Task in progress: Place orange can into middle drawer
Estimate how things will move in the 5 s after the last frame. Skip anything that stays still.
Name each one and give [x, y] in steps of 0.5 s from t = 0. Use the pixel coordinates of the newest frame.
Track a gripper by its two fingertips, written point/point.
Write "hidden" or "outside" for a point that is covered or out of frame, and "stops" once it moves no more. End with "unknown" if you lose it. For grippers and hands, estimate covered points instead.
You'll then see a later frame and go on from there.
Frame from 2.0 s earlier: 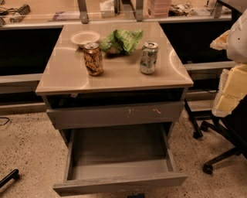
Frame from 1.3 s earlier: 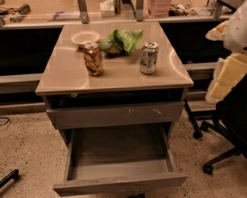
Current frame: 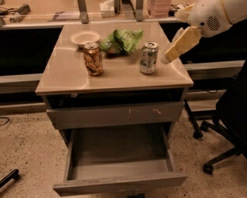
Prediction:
robot gripper: [163, 61]/[175, 15] [147, 65]/[162, 22] [131, 70]/[148, 30] [117, 73]/[137, 35] [107, 70]/[128, 34] [96, 69]/[115, 31] [87, 69]/[105, 31] [88, 72]/[106, 33] [87, 71]/[102, 38] [84, 68]/[96, 43] [82, 66]/[90, 48]

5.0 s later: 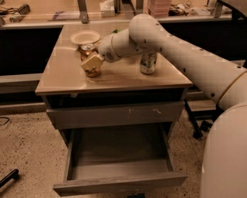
orange can: [91, 60] [90, 61] [89, 62] [87, 66] [84, 74] [83, 82] [85, 89] [92, 108] [100, 125] [104, 132] [108, 139]
robot gripper: [82, 66]/[90, 48] [81, 67]/[88, 50] [81, 67]/[86, 51] [79, 71]/[84, 54] [76, 80]/[81, 61] [75, 89]/[80, 68] [76, 96]/[81, 75] [85, 117]/[88, 96] [94, 135]/[96, 114] [99, 142]/[100, 122] [103, 149]/[104, 130]

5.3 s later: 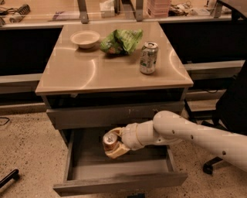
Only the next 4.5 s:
orange can: [111, 143] [112, 148] [114, 151] [116, 153] stops
robot gripper: [106, 154]/[107, 135] [107, 158]/[107, 140] [110, 161]/[109, 143] [112, 163]/[111, 145] [111, 163]/[111, 146] [111, 163]/[111, 146] [113, 165]/[112, 148] [113, 165]/[112, 148] [112, 164]/[112, 147] [112, 164]/[112, 145]

